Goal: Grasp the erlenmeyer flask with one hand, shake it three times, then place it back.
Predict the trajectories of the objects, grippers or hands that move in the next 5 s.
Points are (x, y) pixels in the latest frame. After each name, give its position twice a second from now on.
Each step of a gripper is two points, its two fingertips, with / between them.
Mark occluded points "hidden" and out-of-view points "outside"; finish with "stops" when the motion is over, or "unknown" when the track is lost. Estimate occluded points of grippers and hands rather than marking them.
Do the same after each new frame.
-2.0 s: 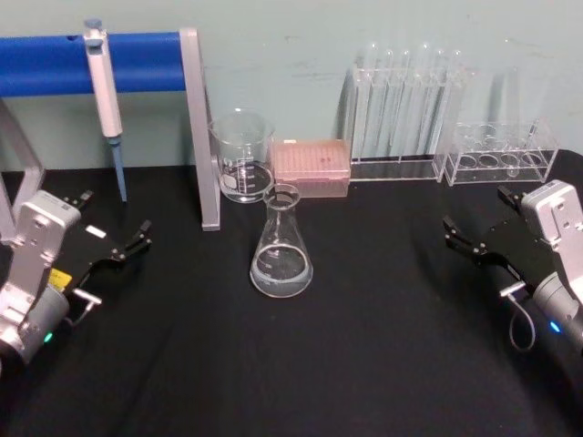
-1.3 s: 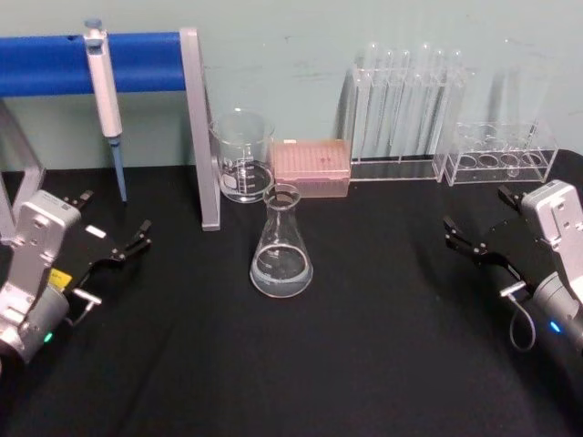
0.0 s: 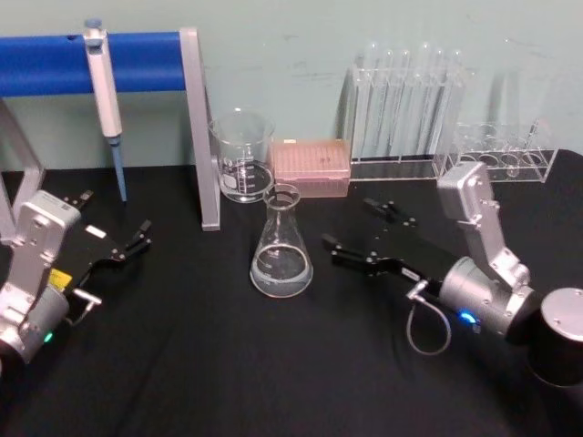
glass erlenmeyer flask: (281, 246) (281, 246) (281, 246) (281, 246) (282, 245) (284, 243) (291, 221) (311, 187) (329, 183) (333, 186) (322, 199)
robot's right gripper: (331, 240)/(371, 206) (282, 237)/(319, 202) (260, 224)/(297, 190) (255, 223)/(292, 188) (260, 217)/(286, 193) (265, 213)/(282, 197) (274, 189)/(292, 174) (296, 150)/(316, 135) (314, 147)/(335, 131) (320, 149)/(340, 134) (307, 164)/(326, 147)

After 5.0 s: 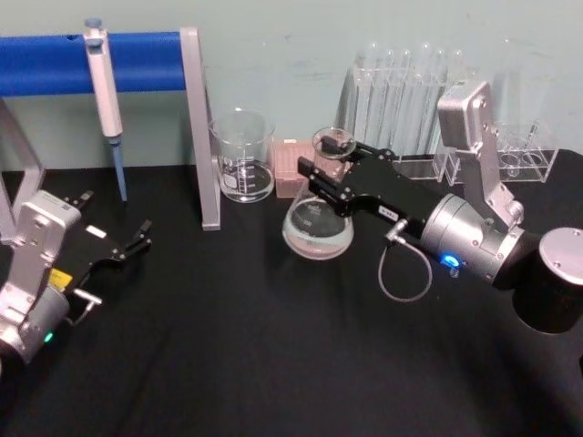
glass erlenmeyer flask: (322, 199) (299, 242) (283, 276) (277, 298) (291, 256) (343, 198) (379, 178) (388, 177) (356, 190) (310, 221) (283, 254)
robot's right gripper: (307, 164)/(326, 147) (274, 209)/(289, 186) (262, 255)/(272, 227) (255, 279)/(262, 248) (267, 231)/(281, 206) (327, 162)/(349, 148) (369, 141)/(393, 131) (382, 137)/(407, 128) (344, 151)/(366, 140) (288, 190)/(307, 171) (261, 224)/(275, 201)

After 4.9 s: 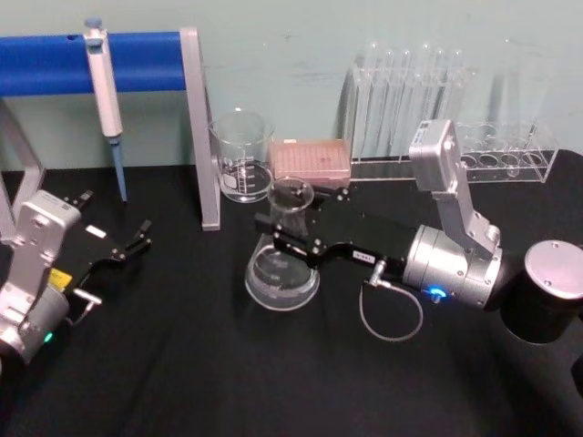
glass erlenmeyer flask: (284, 249) (278, 271) (278, 274) (288, 253) (315, 217) (354, 190) (384, 174) (385, 175) (364, 185) (339, 204) (325, 217)
robot's right gripper: (264, 218)/(279, 195) (256, 245)/(267, 218) (256, 251)/(267, 223) (267, 223)/(281, 199) (297, 184)/(315, 166) (343, 149)/(365, 137) (380, 135)/(404, 128) (382, 136)/(406, 129) (352, 148)/(374, 137) (321, 170)/(340, 154) (307, 187)/(325, 168)

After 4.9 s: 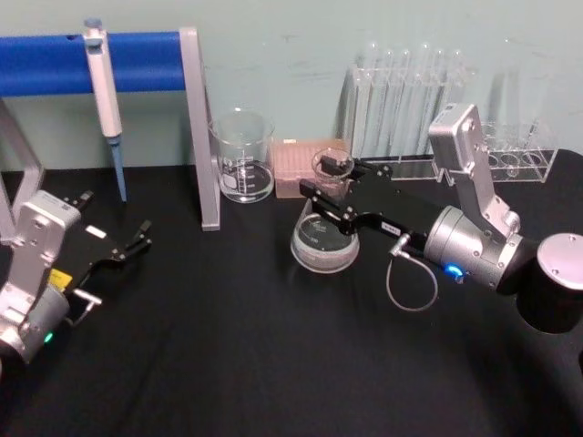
glass erlenmeyer flask: (327, 216) (316, 221) (300, 222) (301, 229) (302, 236) (302, 243) stops
robot's right gripper: (308, 184)/(326, 166) (298, 191)/(315, 172) (281, 193)/(297, 175) (278, 201)/(294, 183) (282, 211)/(297, 194) (282, 216)/(298, 199) (284, 215)/(299, 198) (279, 222)/(304, 194) (276, 227)/(309, 189) (306, 240)/(340, 202) (335, 252)/(367, 211)

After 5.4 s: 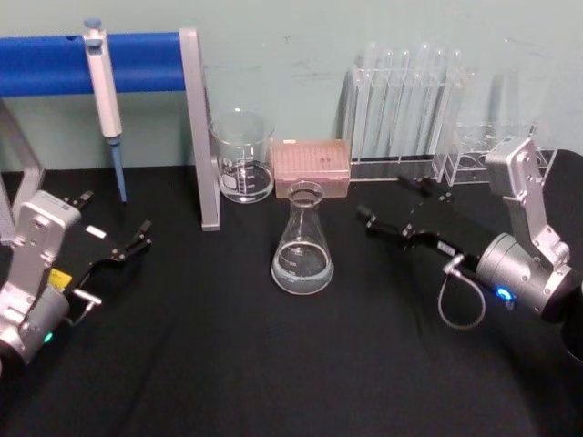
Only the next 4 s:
robot's right gripper: (363, 213)/(403, 180) (397, 206)/(446, 185) (393, 225)/(440, 203) stops

